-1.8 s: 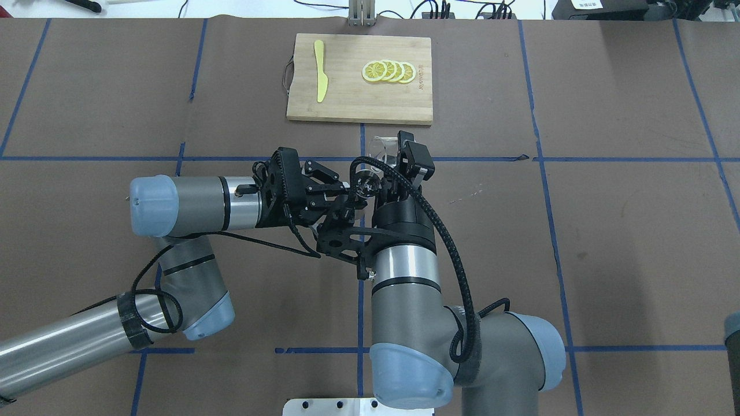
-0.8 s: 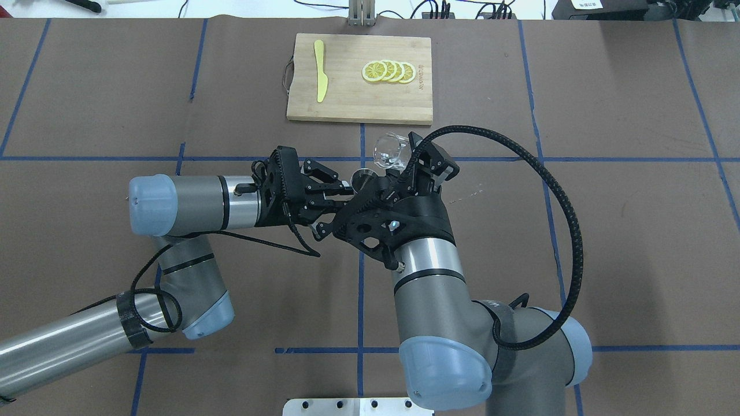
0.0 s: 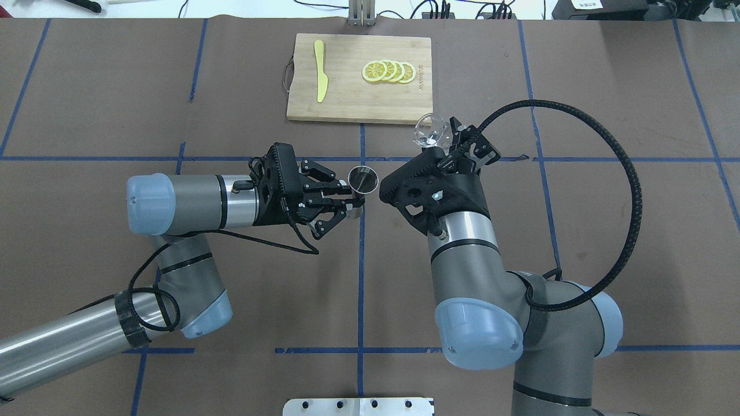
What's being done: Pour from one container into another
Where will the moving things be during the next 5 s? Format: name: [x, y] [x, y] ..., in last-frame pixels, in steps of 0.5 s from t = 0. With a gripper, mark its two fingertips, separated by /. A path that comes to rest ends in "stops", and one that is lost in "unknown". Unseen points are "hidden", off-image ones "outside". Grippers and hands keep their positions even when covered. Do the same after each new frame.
steel jigger: [362, 190] [356, 184] [311, 181] [261, 179] [212, 180] [173, 189] [126, 190] [104, 186] [93, 184] [89, 190] [90, 203]
small clear glass cup: [431, 133] [461, 134] [470, 136] [476, 138] stops
robot's left gripper: [361, 190]/[364, 201] [356, 184]/[360, 194] [321, 173]/[324, 183] [268, 178]/[272, 187] [220, 180]/[223, 190] [188, 190]/[192, 198] [134, 190]/[138, 197] [97, 162]/[103, 167] [92, 172]/[99, 177] [98, 189]/[105, 193] [97, 201]/[105, 204]
robot's right gripper: [429, 135]/[455, 117] [458, 134]/[484, 119] [471, 140]/[498, 126] stops

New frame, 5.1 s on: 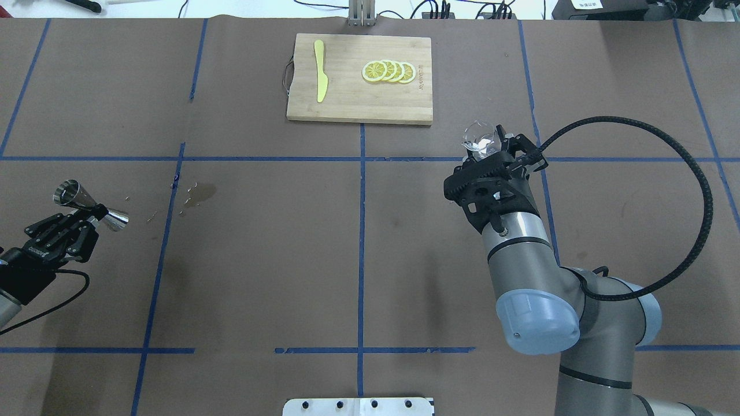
steel jigger: [90, 205] [99, 213] [107, 221] [116, 228] [121, 231] [127, 233] [132, 236] [132, 237] stops
robot's left gripper: [96, 201]/[104, 205] [98, 211]/[106, 214] [108, 218]/[117, 221] [119, 224]/[128, 227] [130, 226]/[139, 229] [135, 228]/[144, 231] [136, 230]/[144, 233] [132, 228]/[141, 232] [134, 233]/[143, 236] stops

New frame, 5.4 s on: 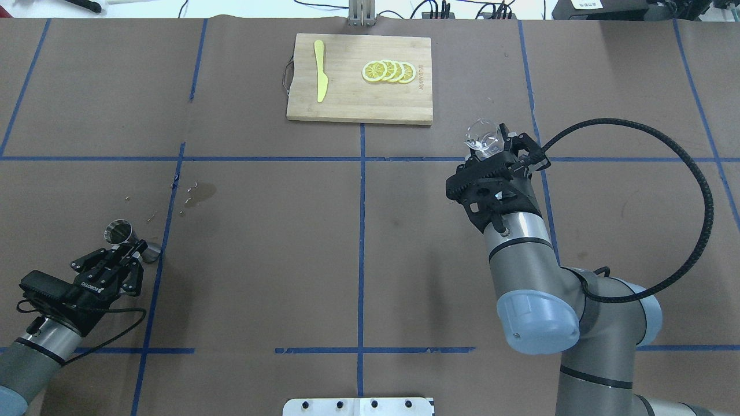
robot's left gripper: [135, 236]/[144, 240] [135, 236]/[146, 241] [133, 236]/[147, 241] [113, 231]/[149, 243] [100, 220]/[142, 231] [93, 212]/[135, 225] [93, 195]/[132, 217] [67, 152]/[104, 183] [1, 85]/[42, 121] outside outside

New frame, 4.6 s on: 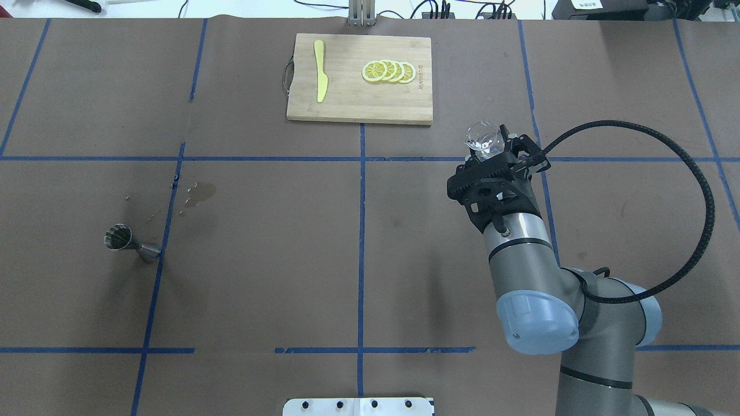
small clear glass cup: [484, 140] [485, 140] [486, 140] [508, 150] [530, 161] [560, 195] [574, 221] [575, 232] [575, 236] [577, 237] [584, 239]
robot's right gripper: [475, 139]/[502, 126] [475, 139]/[502, 126] [475, 138]/[502, 125] [476, 139]/[504, 127] [514, 155]/[542, 146] [550, 184]/[577, 179] [559, 213]/[583, 211] [557, 225]/[580, 224] [554, 230]/[577, 229] [556, 230]/[578, 229] [551, 231]/[590, 229]

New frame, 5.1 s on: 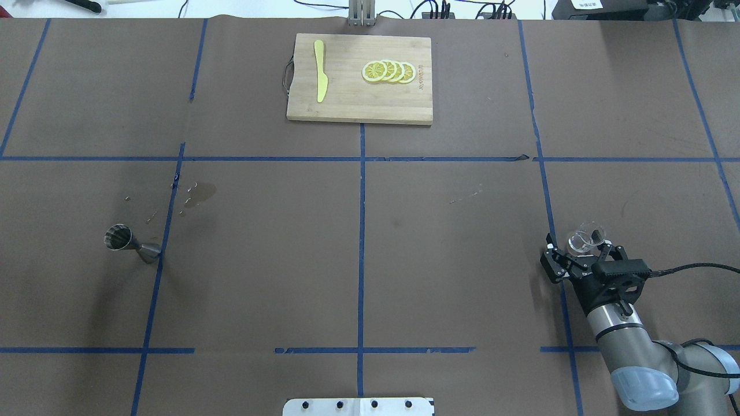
small clear glass cup: [585, 239] [578, 239] [571, 237] stops
robot's right gripper: [550, 232]/[591, 230] [544, 232]/[586, 230] [548, 229]/[579, 227] [545, 231]/[587, 229] [544, 219]/[589, 217] [542, 204]/[588, 200] [566, 171]/[611, 168] [638, 148]/[684, 139] outside outside outside

